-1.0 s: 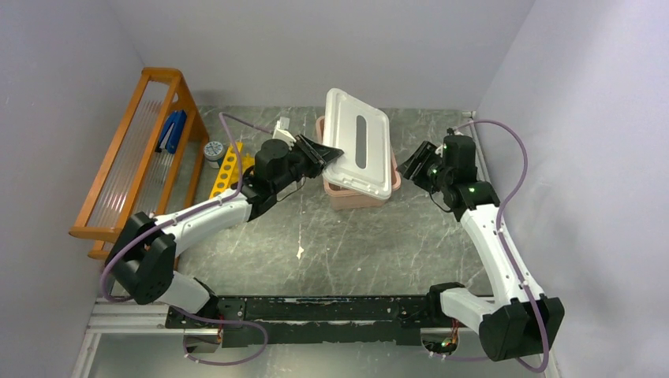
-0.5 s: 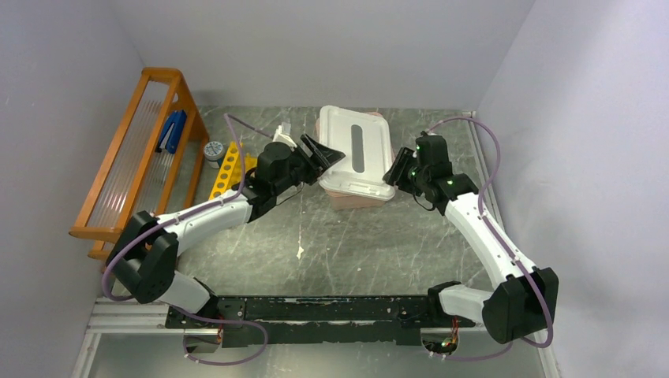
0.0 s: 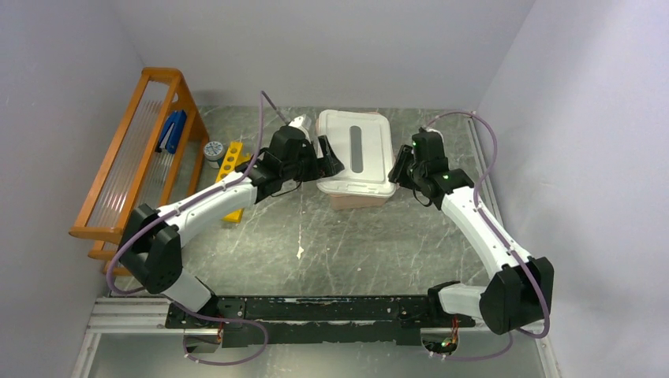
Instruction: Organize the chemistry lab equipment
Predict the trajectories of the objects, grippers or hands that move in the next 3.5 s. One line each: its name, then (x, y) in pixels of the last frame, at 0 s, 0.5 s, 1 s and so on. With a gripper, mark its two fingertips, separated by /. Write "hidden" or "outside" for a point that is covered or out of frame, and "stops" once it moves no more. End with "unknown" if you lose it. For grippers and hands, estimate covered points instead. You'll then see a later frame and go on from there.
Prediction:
robot's left gripper: (319, 171)/(342, 167) (310, 157)/(331, 157) (317, 169)/(332, 170) (316, 167)/(331, 167) (316, 157)/(330, 156) (317, 144)/(328, 143) (299, 123)/(325, 123) (251, 156)/(280, 162)
robot's right gripper: (390, 175)/(403, 179) (391, 168)/(401, 170) (395, 168)/(402, 169) (394, 166)/(400, 168) (390, 158)/(397, 160) (388, 151)/(394, 152) (386, 137)/(407, 143) (396, 182)/(425, 193)

